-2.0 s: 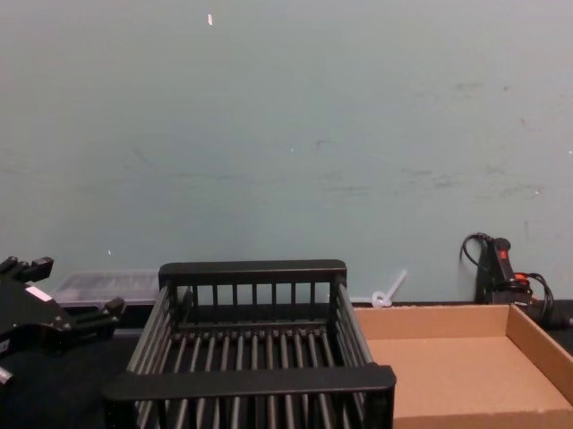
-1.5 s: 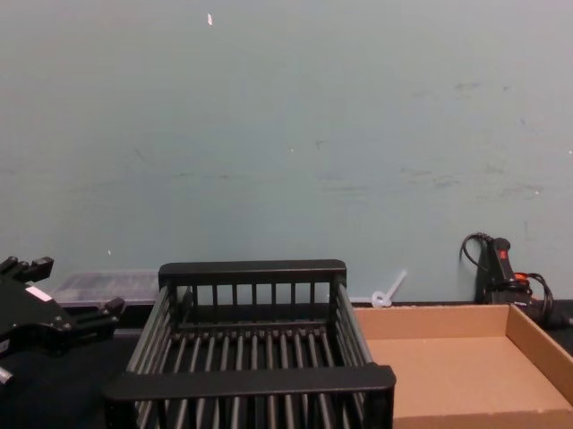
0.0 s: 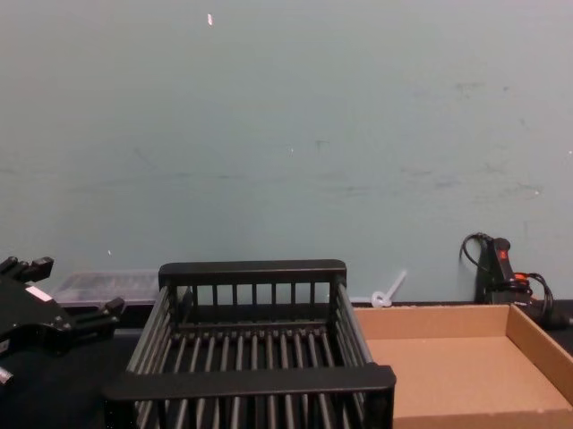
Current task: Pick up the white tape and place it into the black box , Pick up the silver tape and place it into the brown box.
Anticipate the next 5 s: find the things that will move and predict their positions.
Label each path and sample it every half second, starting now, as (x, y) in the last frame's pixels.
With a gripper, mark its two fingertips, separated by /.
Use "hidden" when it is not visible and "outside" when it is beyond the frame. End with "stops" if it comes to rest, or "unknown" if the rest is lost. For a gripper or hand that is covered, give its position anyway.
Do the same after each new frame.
white tape roll: hidden hidden hidden hidden (541, 426) (501, 395) (451, 357) (401, 318) (366, 312) (331, 305) (296, 298)
right gripper: outside outside outside outside outside outside outside (417, 293)/(427, 284) (382, 287)/(392, 278) (347, 281)/(357, 272) (312, 274)/(322, 265)

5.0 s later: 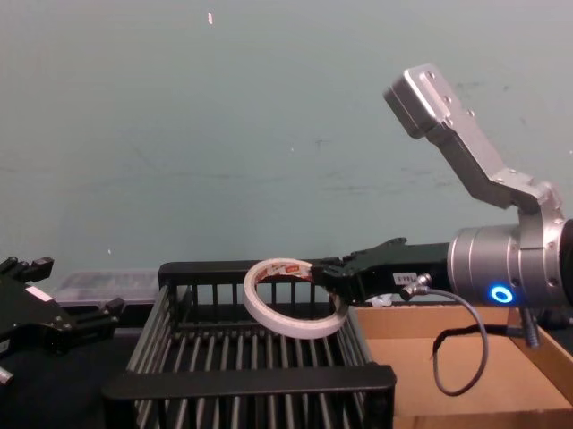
white tape roll: (296, 298) (296, 328) (295, 357) (295, 387) stops
right gripper: (312, 274)/(322, 265) (308, 276)/(332, 260) (303, 279)/(341, 254) (298, 281)/(351, 248) (352, 318)/(401, 279) (406, 356)/(452, 310) (459, 393)/(502, 341) outside outside outside outside

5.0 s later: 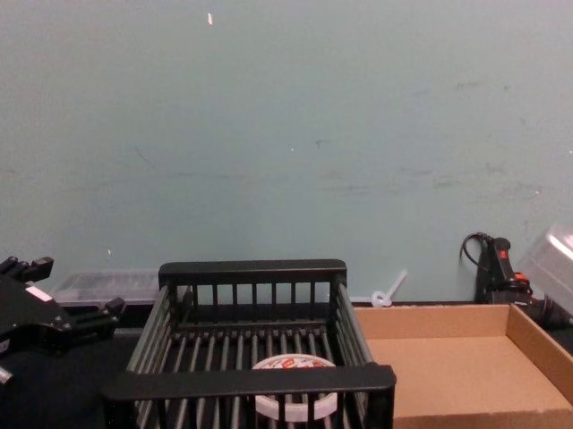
silver tape roll: hidden hidden hidden hidden hidden hidden hidden (476, 391) (477, 365) (478, 341) (480, 349)
right gripper: outside outside outside outside outside outside outside (472, 368)/(485, 354) (475, 344)/(488, 332) (478, 323)/(491, 313) (476, 320)/(493, 308)

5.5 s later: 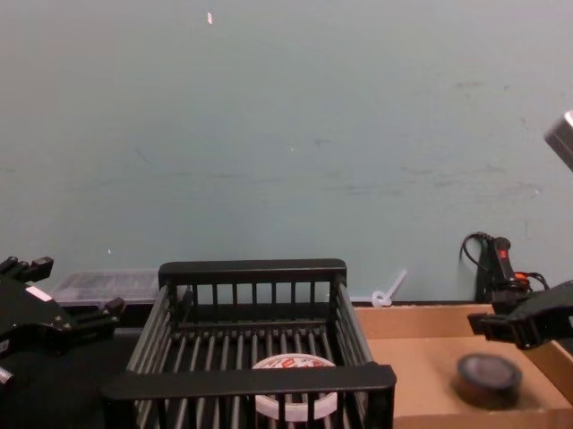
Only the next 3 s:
right gripper: (471, 324)/(495, 306) (459, 331)/(506, 301) (457, 333)/(510, 300) (483, 300)/(538, 259) (526, 315)/(567, 279) (534, 327)/(571, 296) (534, 334)/(571, 308)

